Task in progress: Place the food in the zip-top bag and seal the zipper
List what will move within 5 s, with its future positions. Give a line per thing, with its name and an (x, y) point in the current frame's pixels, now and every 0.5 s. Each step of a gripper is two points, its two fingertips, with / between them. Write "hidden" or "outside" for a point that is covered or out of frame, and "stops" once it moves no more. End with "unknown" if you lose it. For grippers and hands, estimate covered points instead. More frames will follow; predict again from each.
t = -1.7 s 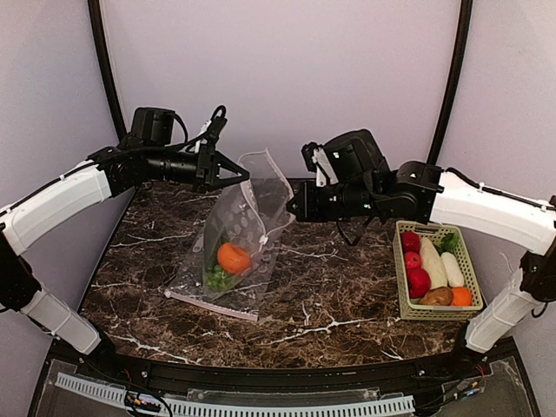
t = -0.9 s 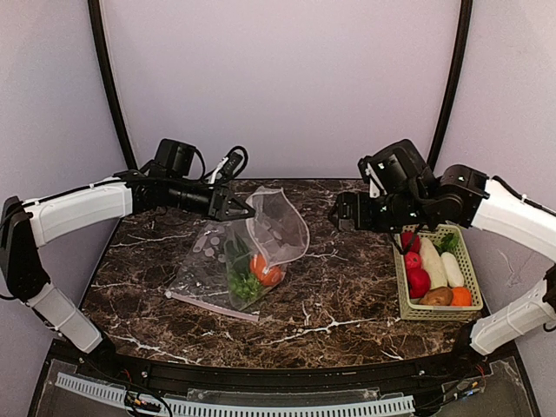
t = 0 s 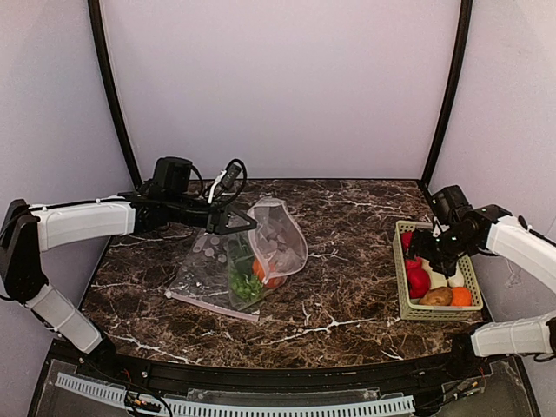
red apple: (417, 282) (417, 282) (417, 283) (418, 281) (376, 267) (329, 252) (300, 242) (293, 239) (287, 236) (282, 235) (279, 237)
left gripper: (256, 222)/(256, 226) (256, 222)/(256, 226) (256, 222)/(256, 226) (256, 222)/(256, 226) (261, 232)/(261, 235) (266, 242)/(266, 245) (270, 246)/(270, 250) (271, 243)/(271, 247) (271, 240)/(271, 243) (271, 236)/(271, 240) (269, 231)/(269, 235)
right gripper: (407, 252)/(427, 264) (413, 267)/(433, 280) (412, 272)/(433, 284) (413, 271)/(433, 283) (373, 257)/(385, 267) (327, 244)/(332, 251) (297, 235)/(298, 242) (289, 233)/(288, 242) (281, 230)/(279, 242) (275, 229)/(273, 242) (272, 228)/(272, 240)

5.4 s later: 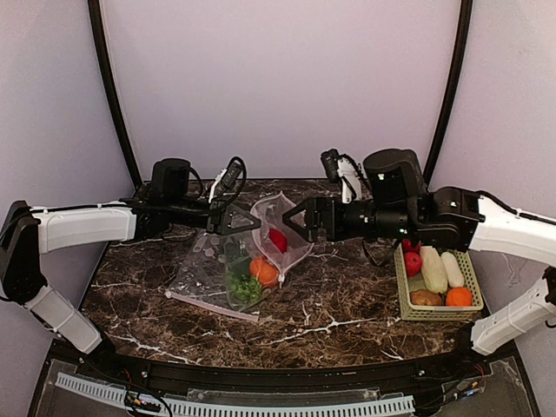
pinkish-red round fruit: (412, 264) (412, 264) (412, 264) (412, 264) (412, 265) (413, 265) (416, 258) (418, 241) (395, 237) (338, 234) (294, 235)
right gripper: (284, 214)/(284, 220) (356, 240)/(364, 254) (400, 255)/(417, 269) (411, 258)/(430, 271) (408, 257)/(425, 268) (407, 257)/(424, 267) (410, 251)/(426, 261) (415, 232)/(426, 242) (394, 227)/(396, 233) (338, 225)/(339, 231) (291, 227)/(291, 233)

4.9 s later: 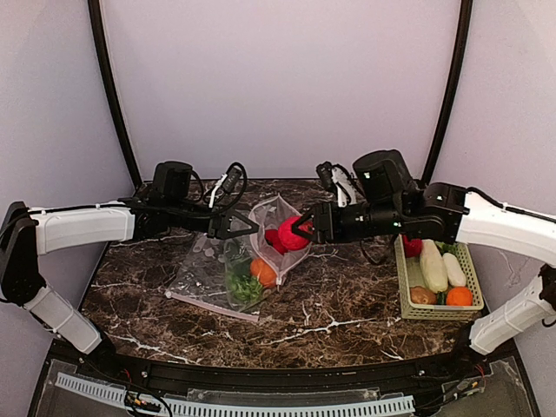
pinkish-red round fruit: (295, 233) (291, 242) (288, 249) stops
right gripper: (292, 225)/(292, 230) (286, 234)/(288, 247) (281, 241)/(285, 259) (279, 237)/(284, 258) (283, 232)/(290, 250) (324, 231)/(333, 246) (363, 233)/(374, 246) (389, 234)/(405, 247) (408, 234)/(427, 246) (403, 232)/(421, 243) (405, 229)/(422, 239)

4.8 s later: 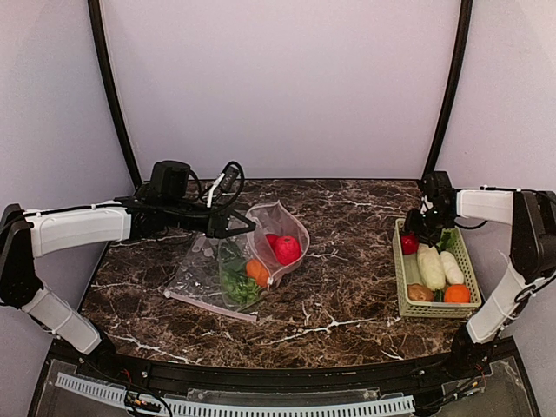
clear dotted zip-top bag with food: (260, 255) (259, 254) (259, 254) (258, 254) (258, 253) (252, 254) (249, 255) (248, 255) (248, 255) (248, 255) (254, 245)
red apple: (268, 246) (268, 246) (268, 246) (267, 246) (266, 245) (259, 246) (255, 248) (254, 249) (253, 249) (253, 249) (262, 243)
pinkish-red round fruit: (287, 249) (286, 249) (286, 249) (285, 249) (284, 248) (279, 248) (276, 250) (275, 251) (275, 251) (275, 251) (275, 247)
dark red apple: (409, 243) (417, 230) (372, 231) (327, 232) (290, 226) (275, 223) (272, 226) (270, 226) (269, 227) (269, 227) (269, 222)
left gripper: (255, 225)/(255, 228) (255, 225)/(255, 228) (255, 224)/(255, 227) (255, 223)/(255, 227) (255, 222)/(255, 226) (255, 222)/(255, 226) (254, 222)/(254, 226) (254, 222)/(254, 226) (254, 223)/(254, 226) (254, 224)/(254, 227) (255, 210)/(255, 214)
right gripper: (401, 235)/(420, 243) (412, 221)/(427, 231) (367, 221)/(377, 229) (323, 221)/(326, 228) (285, 216)/(285, 223) (265, 215)/(268, 229) (265, 216)/(269, 231) (271, 214)/(274, 226) (287, 225)/(291, 234) (290, 228)/(293, 235) (286, 218)/(287, 223)

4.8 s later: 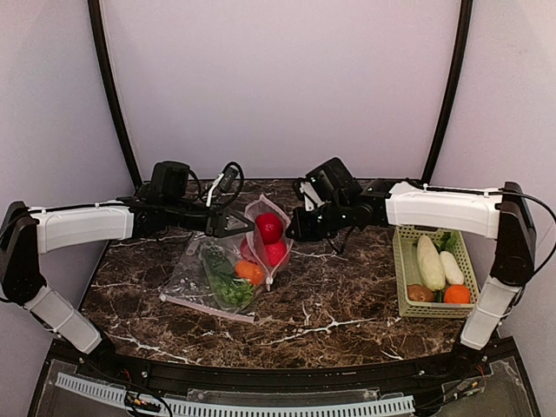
clear dotted zip-top bag with food: (248, 255) (268, 225) (287, 218) (294, 219) (292, 219) (293, 219) (292, 218) (283, 218) (278, 219) (276, 219) (271, 220)
small orange pumpkin: (249, 272) (275, 256) (299, 256) (304, 258) (300, 259) (301, 259) (299, 259) (290, 259) (284, 261) (283, 261) (277, 262)
green leafy vegetable: (229, 286) (261, 271) (289, 271) (294, 271) (289, 272) (289, 272) (287, 271) (278, 272) (272, 273) (271, 273) (265, 275)
red apple: (253, 249) (280, 230) (310, 230) (322, 235) (319, 237) (319, 238) (319, 241) (309, 242) (302, 242) (299, 243) (294, 244)
pinkish-red round fruit: (275, 252) (277, 236) (284, 236) (285, 236) (282, 235) (282, 235) (282, 235) (273, 236) (267, 238) (265, 239) (259, 241)
dark red apple: (268, 228) (272, 209) (290, 212) (301, 217) (299, 218) (300, 219) (301, 220) (291, 222) (283, 223) (280, 224) (275, 226)
left gripper: (255, 225)/(255, 228) (256, 179)/(256, 182) (248, 177)/(248, 181) (247, 234)/(247, 240) (256, 233)/(255, 238) (261, 219)/(260, 223) (254, 203)/(254, 206) (244, 191)/(244, 195) (239, 194)/(239, 197) (236, 194)/(236, 198) (235, 192)/(235, 195)
right gripper: (287, 232)/(288, 236) (284, 190)/(285, 194) (285, 181)/(285, 184) (290, 176)/(291, 179) (291, 175)/(291, 179) (292, 176)/(293, 180) (308, 171)/(313, 182) (352, 188)/(367, 200) (406, 233)/(427, 245) (420, 267)/(446, 289) (407, 279)/(437, 301)

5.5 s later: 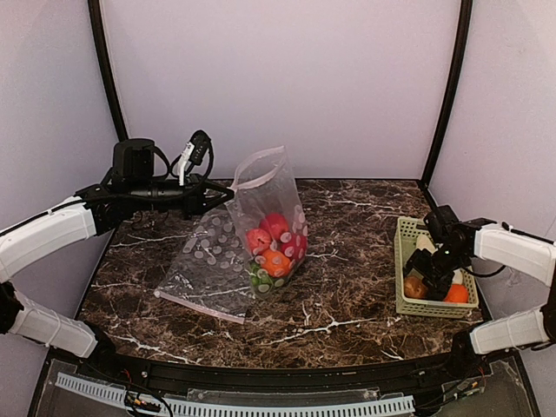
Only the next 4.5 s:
clear dotted zip-top bag with food: (270, 221) (271, 221) (272, 223) (281, 228) stops
red apple: (293, 246) (293, 247) (292, 251) (297, 257) stops
left gripper: (235, 192)/(235, 195) (236, 193)/(236, 196) (240, 194)/(240, 198) (254, 210)/(254, 214) (255, 213)/(255, 216) (255, 213)/(255, 217) (255, 214)/(255, 217) (256, 216)/(255, 220) stops
right gripper: (405, 274)/(432, 296) (413, 259)/(439, 280) (419, 248)/(446, 268) (415, 268)/(442, 298) (407, 267)/(434, 298) (407, 268)/(433, 296) (415, 264)/(439, 291) (413, 266)/(437, 291) (404, 276)/(426, 293) (402, 279)/(424, 294)

